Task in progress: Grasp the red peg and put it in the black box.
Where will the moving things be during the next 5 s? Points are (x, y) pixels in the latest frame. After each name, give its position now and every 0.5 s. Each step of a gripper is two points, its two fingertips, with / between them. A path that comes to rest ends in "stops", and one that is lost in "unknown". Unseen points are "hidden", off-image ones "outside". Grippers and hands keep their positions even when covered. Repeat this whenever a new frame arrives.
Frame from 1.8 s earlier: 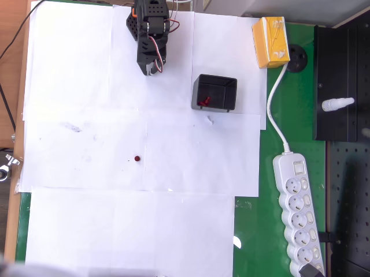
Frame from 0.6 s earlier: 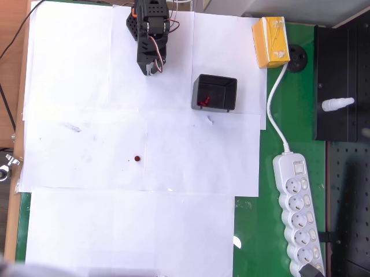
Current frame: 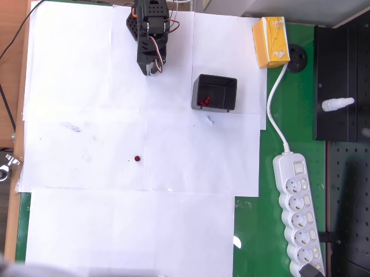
black robot gripper: (146, 75)/(150, 74) (146, 75)/(150, 74) (147, 98)/(151, 98) (147, 113)/(152, 112) (146, 113)/(150, 113) (144, 117)/(151, 117) (143, 128)/(156, 128) (141, 138)/(161, 138) (138, 147)/(162, 147) (133, 153)/(158, 154) (129, 158)/(154, 160)

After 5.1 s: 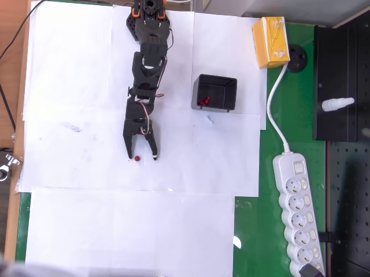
red peg: (137, 158) (137, 158) (137, 158) (137, 158) (137, 158) (137, 158) (137, 158) (137, 152) (141, 125) (166, 100) (202, 92)
black robot gripper: (130, 159)/(155, 160) (131, 159)/(156, 160) (133, 160)/(157, 161) (134, 160)/(158, 161) (134, 160)/(155, 161) (134, 160)/(146, 161) (133, 160)/(140, 160) (134, 152)/(141, 153) (137, 124)/(144, 125) (163, 99)/(169, 98) (199, 92)/(205, 90)

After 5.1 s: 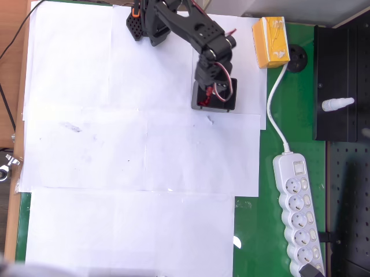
red peg: (209, 91) (221, 96) (221, 92) (214, 99) (209, 104) stops
black robot gripper: (206, 91)/(212, 89) (219, 96)/(224, 93) (220, 93)/(246, 98) (206, 92)/(229, 97) (169, 92)/(178, 94) (146, 86)/(151, 86) (144, 78)/(149, 78) stops

